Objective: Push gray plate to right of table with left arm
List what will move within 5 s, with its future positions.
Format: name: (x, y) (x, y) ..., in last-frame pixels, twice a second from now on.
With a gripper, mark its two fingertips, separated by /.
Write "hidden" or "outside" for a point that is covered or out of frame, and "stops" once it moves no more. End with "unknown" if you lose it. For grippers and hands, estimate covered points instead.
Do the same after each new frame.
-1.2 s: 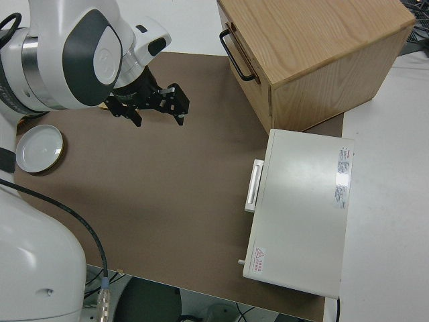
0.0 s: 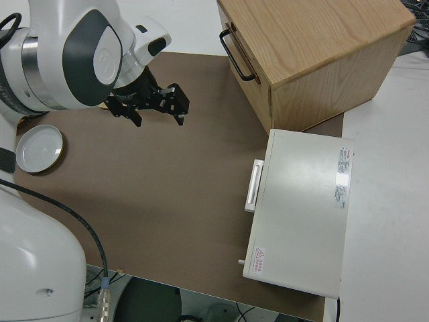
gray plate: (40, 149) (40, 149) (40, 149) (40, 149) (42, 150) (64, 159) (85, 167) (107, 175) (127, 183) (144, 186) (149, 187)
left gripper: outside outside outside outside (25, 155)/(25, 152) (43, 163)/(44, 161) (62, 172)/(63, 169) (81, 180)/(83, 178) (102, 190)/(103, 187) (119, 194)/(120, 191) (109, 181)/(111, 178)

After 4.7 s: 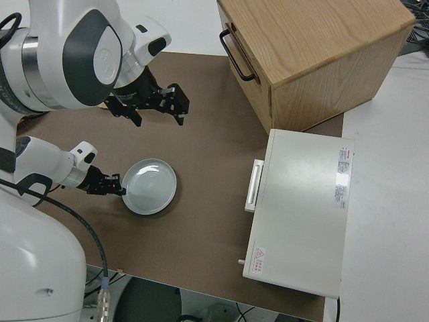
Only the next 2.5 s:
left gripper: (124, 195)/(125, 192) (102, 174)/(104, 171) (83, 156)/(85, 154) outside outside outside

